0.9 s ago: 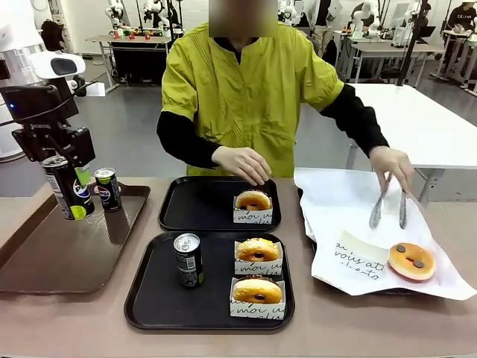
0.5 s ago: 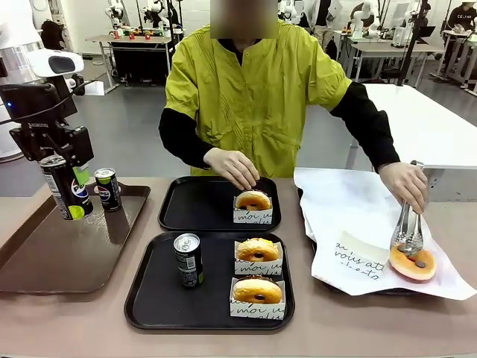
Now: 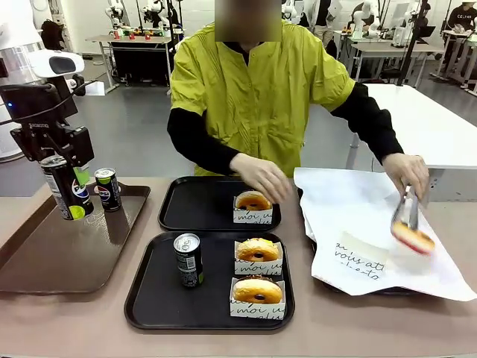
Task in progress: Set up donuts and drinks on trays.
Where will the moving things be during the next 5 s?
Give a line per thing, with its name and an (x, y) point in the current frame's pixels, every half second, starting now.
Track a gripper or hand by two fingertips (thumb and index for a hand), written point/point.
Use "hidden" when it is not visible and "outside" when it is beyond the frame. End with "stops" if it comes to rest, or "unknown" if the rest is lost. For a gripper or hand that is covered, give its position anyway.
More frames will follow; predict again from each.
black Pepsi can: (67, 188) (104, 181) (145, 169) (117, 178) (89, 188) (61, 198) (71, 195) (115, 181) (132, 174) (134, 173) (145, 176)
red glazed donut: (413, 238) (380, 145) (359, 124) (313, 125) (268, 126) (223, 128) (218, 140) (223, 151) (254, 181) stops
white paper donut holder with lettering: (361, 257) (361, 257) (346, 213) (304, 192) (261, 171) (219, 149) (221, 151) (225, 162) (252, 190) stops
metal tongs: (407, 204) (370, 143) hidden hidden hidden (260, 118) (256, 122) (290, 102) (317, 111) (306, 110) (298, 114)
hand on the left: (276, 188)/(291, 192) (353, 227)/(347, 253) (323, 196)/(333, 214) (284, 178)/(292, 194) (245, 161)/(251, 174) (206, 143)/(210, 154) (206, 145)/(210, 155) (207, 151)/(213, 161) (235, 176)/(236, 185) (227, 168)/(224, 177) outside
hand on the right: (402, 194)/(420, 198) (361, 142)/(374, 139) (344, 127)/(353, 125) (315, 123)/(320, 125) (285, 119)/(287, 125) (255, 115)/(254, 125) (254, 120)/(251, 130) (293, 102)/(289, 112) (309, 112)/(315, 123) (298, 115)/(303, 123) (289, 122)/(293, 128)
robot's left gripper: (83, 184)/(61, 182) (118, 177)/(98, 173) (155, 167)/(136, 163) (154, 183)/(136, 178) (77, 198)/(58, 189) (78, 198)/(59, 189) (79, 198)/(60, 189) (139, 175)/(121, 168) (146, 173)/(128, 167) (145, 173)/(127, 167) (162, 166)/(145, 162)

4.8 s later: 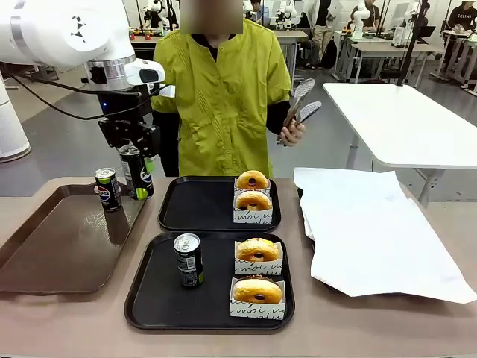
black Pepsi can: (136, 172) (157, 182) (178, 192) (191, 197) stops
metal tongs: (298, 113) (299, 115) (299, 117) (301, 119) (302, 121) (301, 123) (299, 124) (296, 124) stops
hand on the right: (288, 122)/(292, 128) (289, 123)/(293, 128) (290, 125)/(294, 129) (291, 127)/(296, 130) (293, 128)/(298, 132) (293, 129)/(298, 134) (291, 130)/(296, 135) (289, 131)/(294, 136) stops
robot's left gripper: (149, 172)/(130, 167) (187, 165)/(170, 162) (200, 192)/(184, 189) (204, 185)/(181, 181) (198, 160)/(170, 154) (193, 165)/(164, 157) (194, 163)/(165, 156) (152, 163)/(120, 163) (93, 189)/(60, 185) (102, 182)/(69, 181) (56, 165)/(35, 189)

